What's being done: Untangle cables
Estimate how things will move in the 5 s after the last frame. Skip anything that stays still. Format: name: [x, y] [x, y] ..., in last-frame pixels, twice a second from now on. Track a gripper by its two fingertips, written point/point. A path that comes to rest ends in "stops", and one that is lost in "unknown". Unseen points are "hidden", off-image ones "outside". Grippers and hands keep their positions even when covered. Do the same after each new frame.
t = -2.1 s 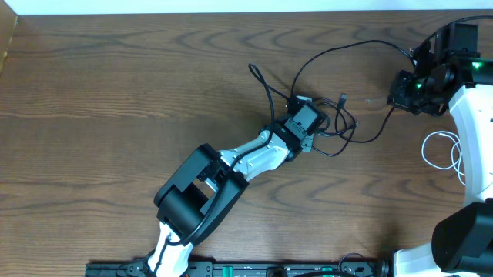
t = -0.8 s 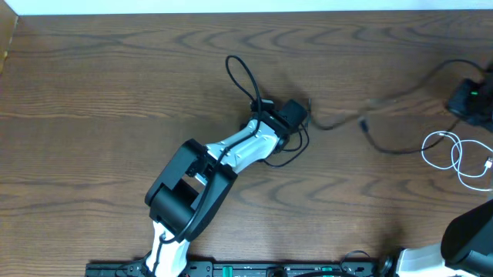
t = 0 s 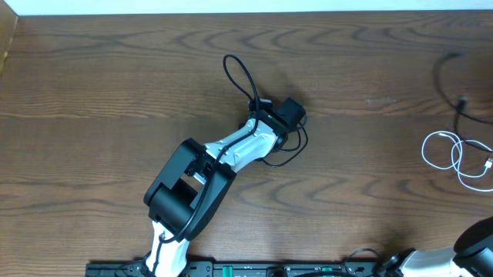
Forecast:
long black cable: [465, 108] [477, 123] [473, 148] stops
thin black USB cable: [284, 142] [284, 142] [295, 137] [314, 131] [310, 126] [301, 122] [298, 120] stops
robot's left gripper: [249, 138]/[250, 138] [250, 137]/[251, 137] [268, 132]/[269, 132] [300, 119]/[301, 120] [301, 111]/[303, 112] [291, 95]/[292, 96] [283, 90]/[284, 90] stops
robot's right gripper: outside [488, 109]/outside [453, 125]/[475, 162] [398, 102]/[429, 123] [336, 109]/[367, 110] [329, 104]/[347, 101] [333, 106]/[343, 104] [325, 110]/[333, 108] [325, 110]/[332, 109] [324, 115]/[330, 114] [326, 108]/[326, 108]

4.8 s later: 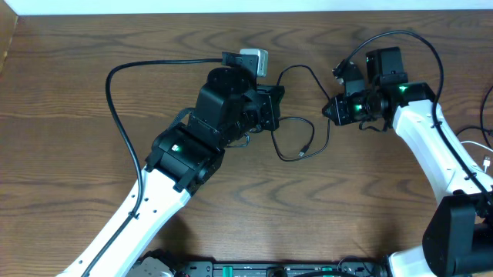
thin black USB cable: [297, 121] [298, 116] [393, 95] [476, 93] [477, 143] stops
robot's left gripper: [281, 88]/[283, 89] [278, 90]/[285, 91] [237, 116]/[258, 117] [222, 123]/[242, 124] [221, 124]/[241, 124] [220, 118]/[240, 118] [180, 127]/[203, 124] [169, 166]/[196, 163] [144, 179]/[186, 172] [135, 187]/[177, 182] [134, 187]/[177, 182]
robot's right gripper: [324, 110]/[328, 110] [330, 102]/[330, 102] [431, 29]/[431, 29] outside outside [472, 82]/outside [355, 101]/[393, 100] [357, 137]/[397, 141] [374, 144]/[420, 146] [376, 170]/[422, 172] [375, 176]/[421, 178]

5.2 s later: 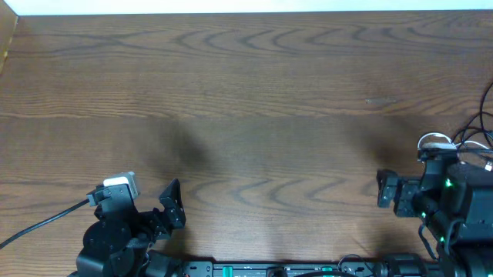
robot's left gripper: [134, 187]/[177, 182] [135, 187]/[178, 182] [135, 187]/[178, 182] [135, 187]/[178, 182] [135, 187]/[178, 182] [135, 187]/[178, 182] [135, 187]/[178, 182] [134, 191]/[178, 186] [134, 189]/[170, 176] [127, 154]/[166, 148] [133, 158]/[173, 155]
robot's right gripper: [380, 169]/[427, 171] [376, 145]/[426, 138] [369, 149]/[417, 141] [366, 156]/[410, 152] stops

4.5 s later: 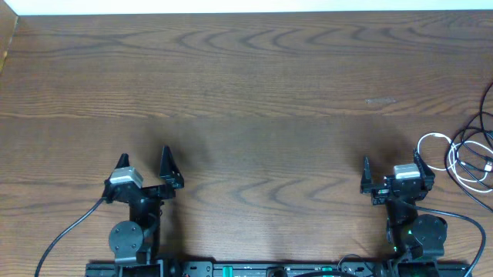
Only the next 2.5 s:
robot's left gripper: [127, 154]/[166, 148] [133, 158]/[173, 155] stops

